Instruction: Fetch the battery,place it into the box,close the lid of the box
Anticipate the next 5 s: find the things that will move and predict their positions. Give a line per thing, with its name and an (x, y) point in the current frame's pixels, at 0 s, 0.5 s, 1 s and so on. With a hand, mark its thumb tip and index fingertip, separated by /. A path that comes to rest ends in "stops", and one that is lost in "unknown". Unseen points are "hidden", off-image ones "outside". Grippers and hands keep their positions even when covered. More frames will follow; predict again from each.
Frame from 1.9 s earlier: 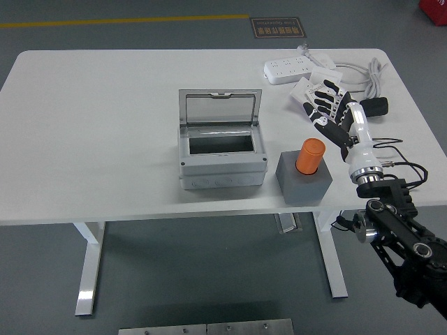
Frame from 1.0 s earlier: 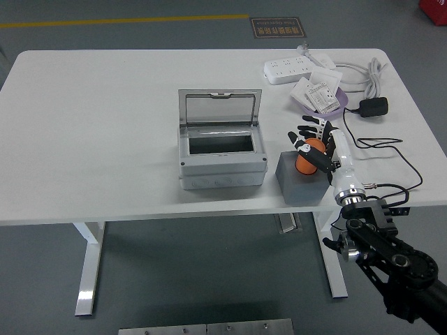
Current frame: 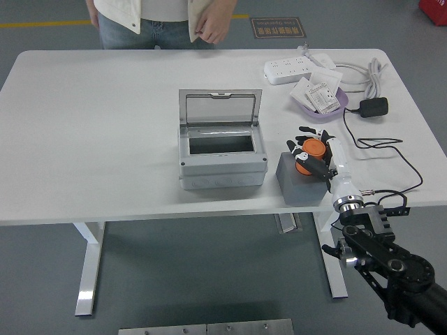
orange cylindrical battery: (310, 156) (309, 158) (309, 156) (312, 153) (311, 144) (296, 132) (268, 129) (243, 123) (230, 118) (227, 119) (222, 124)
black and white robot hand: (288, 142)/(300, 128) (295, 153)/(296, 134) (295, 151)/(295, 137) (298, 147)/(296, 135) (295, 138)/(293, 125) (276, 130)/(272, 117) (246, 136)/(241, 120) (226, 135)/(218, 114) (215, 131)/(207, 112) (212, 132)/(205, 113) (205, 137)/(198, 119)
human hand on the left: (98, 25)/(97, 30) (135, 47)/(131, 53) (160, 76)/(156, 89) (178, 106)/(172, 125) (184, 119)/(176, 137) stops
human hand on the right: (197, 31)/(201, 38) (226, 46)/(229, 52) (242, 84)/(255, 100) (244, 107)/(263, 127) (242, 116)/(261, 131) stops

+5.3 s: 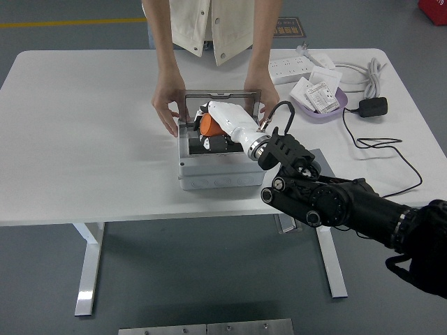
orange cylindrical battery: (219, 126) (220, 143) (231, 151) (237, 149) stops
transparent box lid: (220, 107) (220, 107) (220, 107) (220, 107) (220, 107) (220, 108) (219, 111) (219, 119) (218, 137) (218, 147) (219, 147)
black and white robot hand: (202, 140)/(195, 121) (191, 134)/(189, 114) (183, 119)/(184, 93) (183, 94)/(187, 69) (195, 94)/(200, 71) (197, 101)/(202, 80) (199, 113)/(203, 92) (193, 131)/(196, 108) (194, 151)/(196, 126) (204, 146)/(206, 123) (226, 120)/(229, 96)
human hand on the left: (186, 120)/(177, 136) (186, 120)/(177, 136) (186, 120)/(177, 136) (186, 120)/(177, 136) (186, 120)/(177, 136) (186, 120)/(177, 136) (186, 120)/(177, 136) (186, 120)/(177, 136) (187, 120)/(177, 136) (187, 120)/(177, 136) (165, 72)/(163, 89)
human hand on the right: (244, 117)/(262, 130) (244, 117)/(262, 130) (244, 117)/(262, 130) (243, 117)/(262, 130) (243, 117)/(262, 131) (243, 117)/(262, 131) (243, 117)/(262, 130) (244, 117)/(262, 130) (245, 117)/(262, 129) (244, 117)/(262, 129) (218, 83)/(230, 94)

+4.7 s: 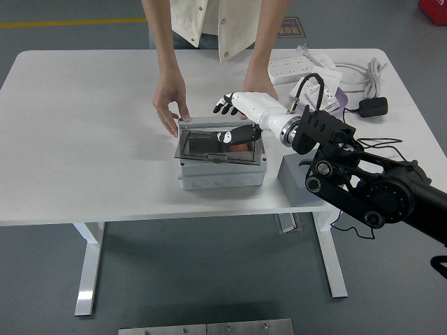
black and white robot hand: (212, 135)/(214, 112) (238, 107)/(242, 82) (294, 68)/(300, 50) (346, 97)/(343, 90) (341, 105)/(335, 99) (327, 101)/(321, 94) (319, 98)/(313, 91) stops
human hand on the left: (187, 120)/(177, 136) (146, 31)/(151, 49) outside outside outside outside outside outside outside outside outside
human hand on the right: (243, 117)/(262, 129) (196, 53)/(203, 64) outside outside outside outside outside outside outside outside outside

